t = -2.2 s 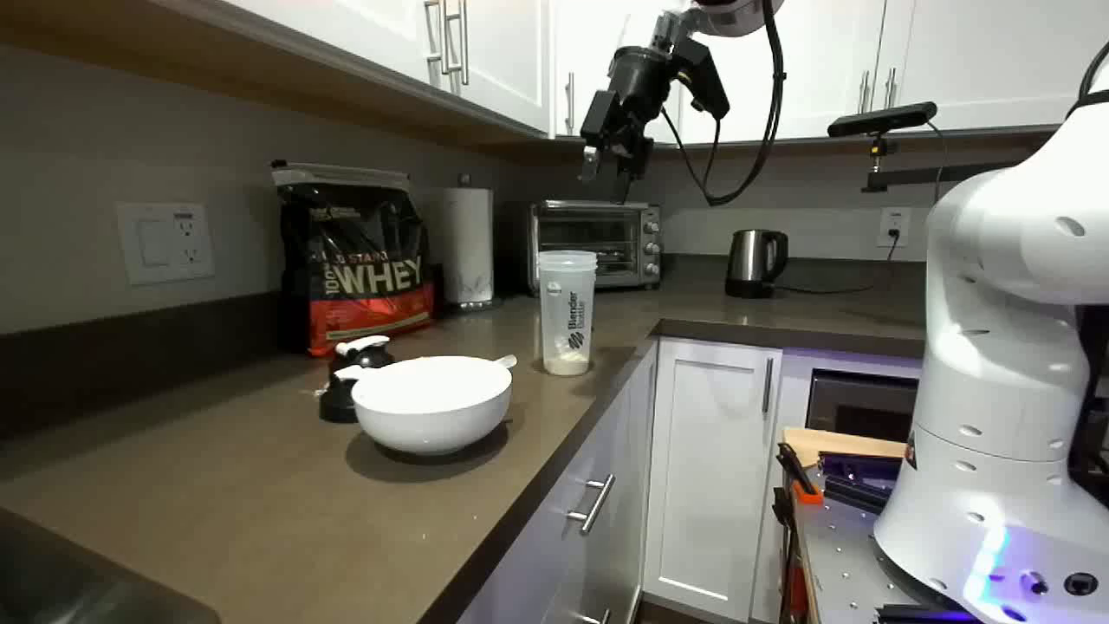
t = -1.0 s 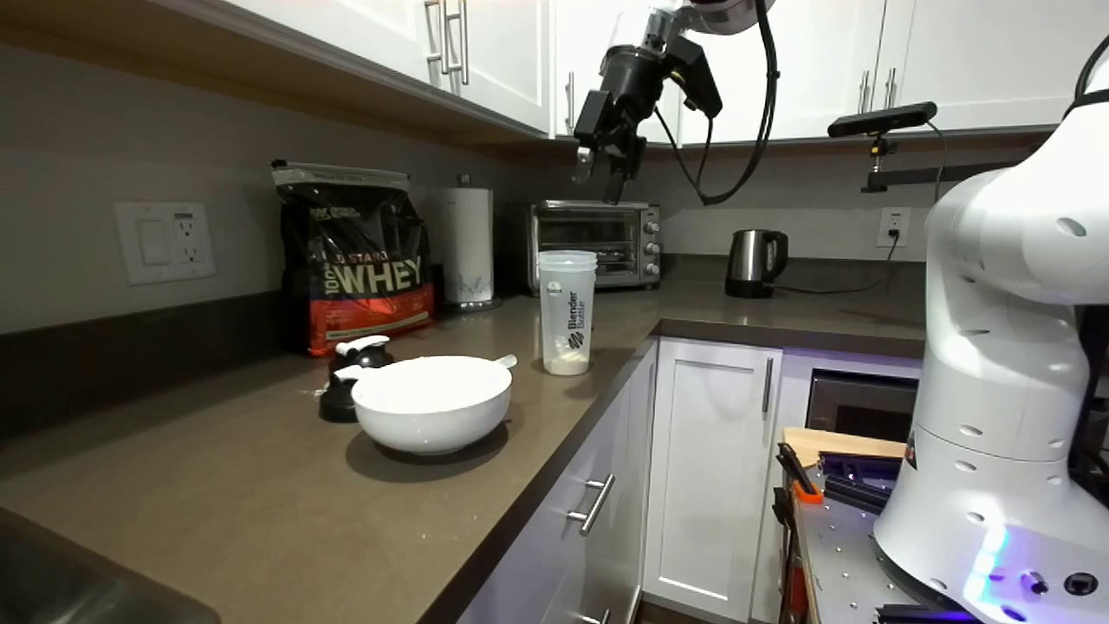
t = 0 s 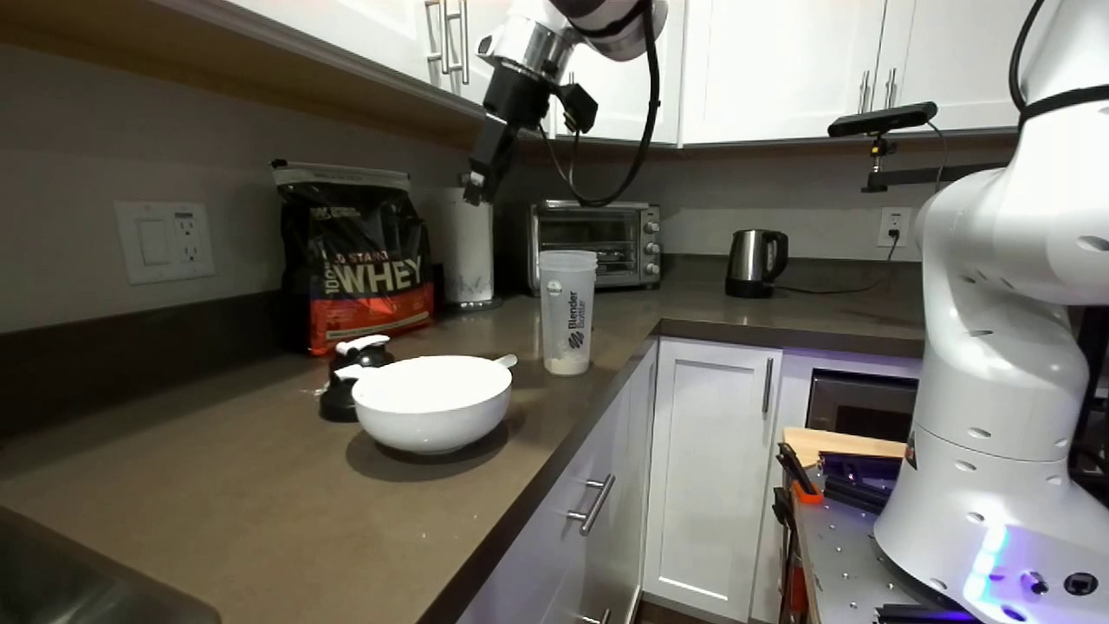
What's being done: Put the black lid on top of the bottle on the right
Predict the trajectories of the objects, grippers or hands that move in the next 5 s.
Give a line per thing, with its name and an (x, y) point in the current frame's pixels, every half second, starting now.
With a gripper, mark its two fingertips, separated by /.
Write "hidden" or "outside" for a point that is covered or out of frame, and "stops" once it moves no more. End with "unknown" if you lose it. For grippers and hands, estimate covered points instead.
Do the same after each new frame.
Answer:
gripper: (484, 204)/(470, 205) (481, 205)/(468, 208) (462, 201)/(449, 212) (450, 232)/(435, 248) (431, 246)/(420, 270) (412, 250)/(399, 275) (403, 250)/(392, 275) (399, 253)/(390, 280) (388, 266)/(379, 295) (372, 278)/(371, 310) (365, 292)/(372, 324)

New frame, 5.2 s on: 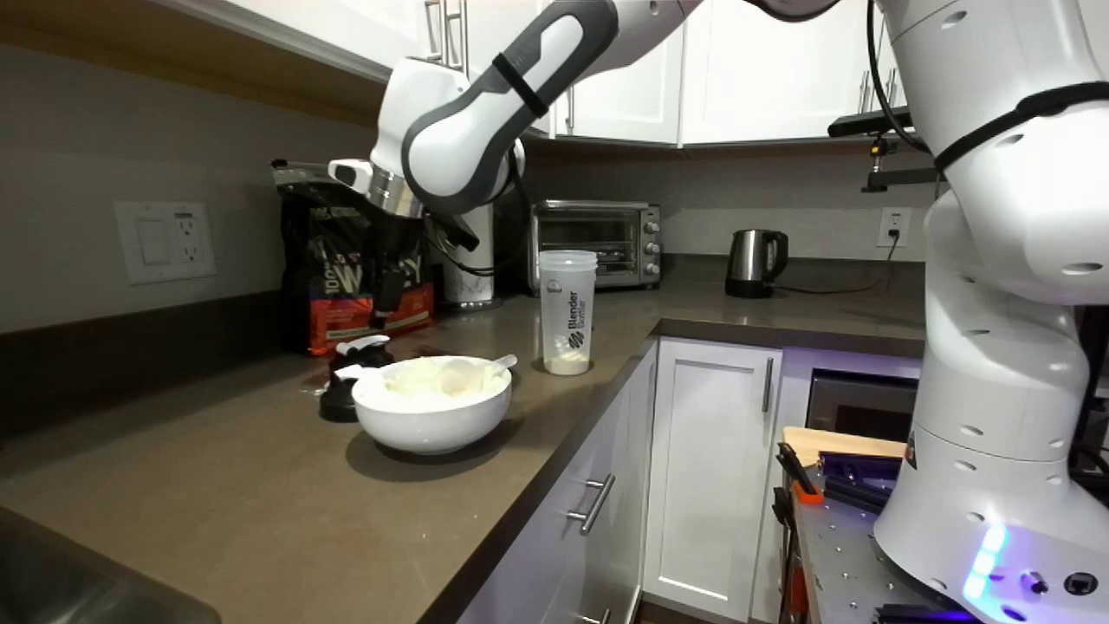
black lid with white flip cap: (362, 361) (362, 361) (362, 361) (362, 361) (362, 362) (363, 360) (364, 355) (362, 341) (360, 329) (366, 320) (382, 313)
gripper: (366, 296)/(375, 328) (367, 300)/(378, 329) (365, 308)/(376, 333) (368, 318)/(378, 339) (372, 333)/(383, 351) (377, 345)/(379, 350) (379, 344)/(381, 348) (378, 322)/(380, 326) (377, 315)/(379, 319) (381, 303)/(384, 307) (400, 298)/(402, 303)

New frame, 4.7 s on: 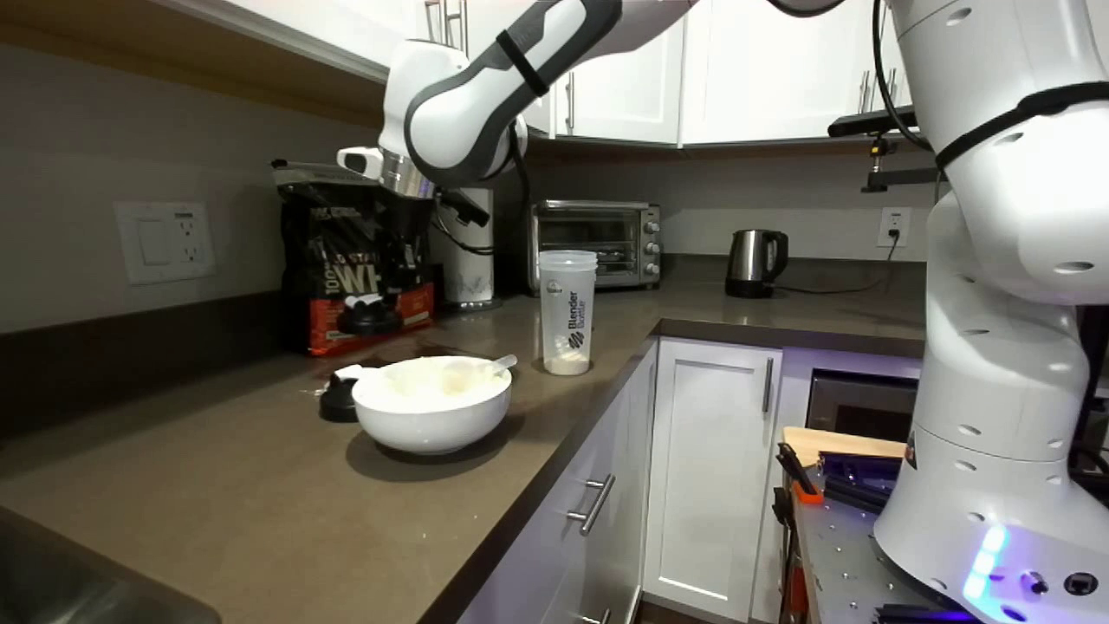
black lid with white flip cap: (369, 317) (389, 311) (407, 292) (428, 264) (453, 243) (472, 234) (490, 225) (516, 227) (542, 229) (552, 232) (556, 237)
gripper: (386, 301)/(388, 305) (407, 294)/(409, 299) (422, 278)/(425, 282) (444, 248)/(447, 252) (467, 227)/(470, 231) (483, 217)/(485, 221) (507, 214)/(508, 217) (534, 215)/(534, 218) (558, 218)/(557, 222) (565, 222)/(564, 225) (566, 229)/(565, 232)

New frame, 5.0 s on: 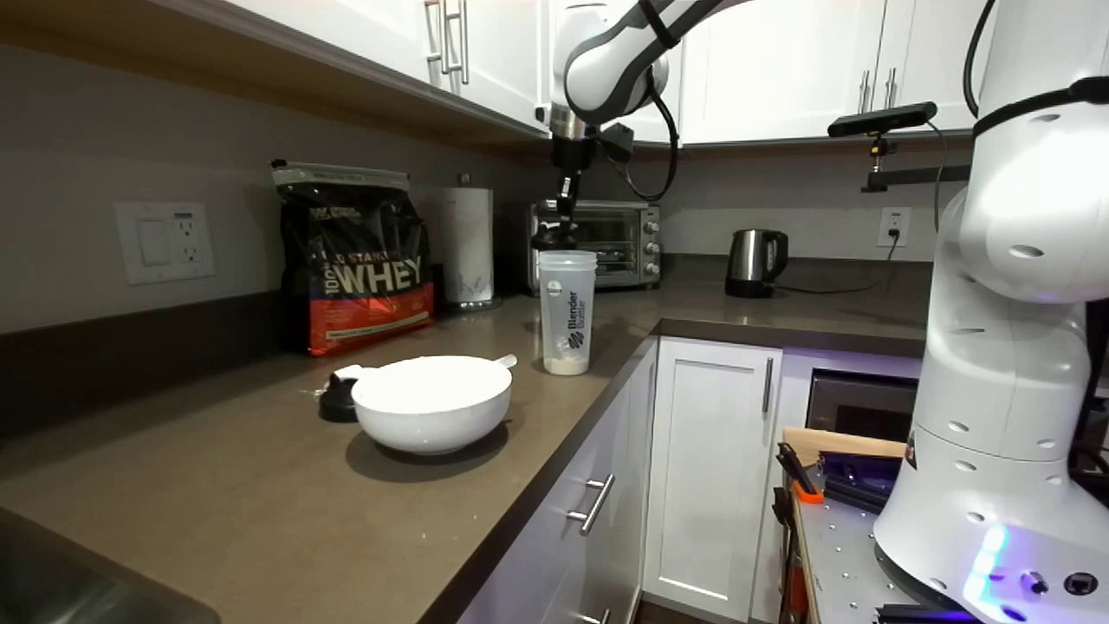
black lid with white flip cap: (556, 237) (566, 244) (579, 251) (580, 258) stops
gripper: (566, 229)/(565, 232) (575, 234)/(574, 236) (588, 241)/(587, 244) (589, 249)/(587, 251) stops

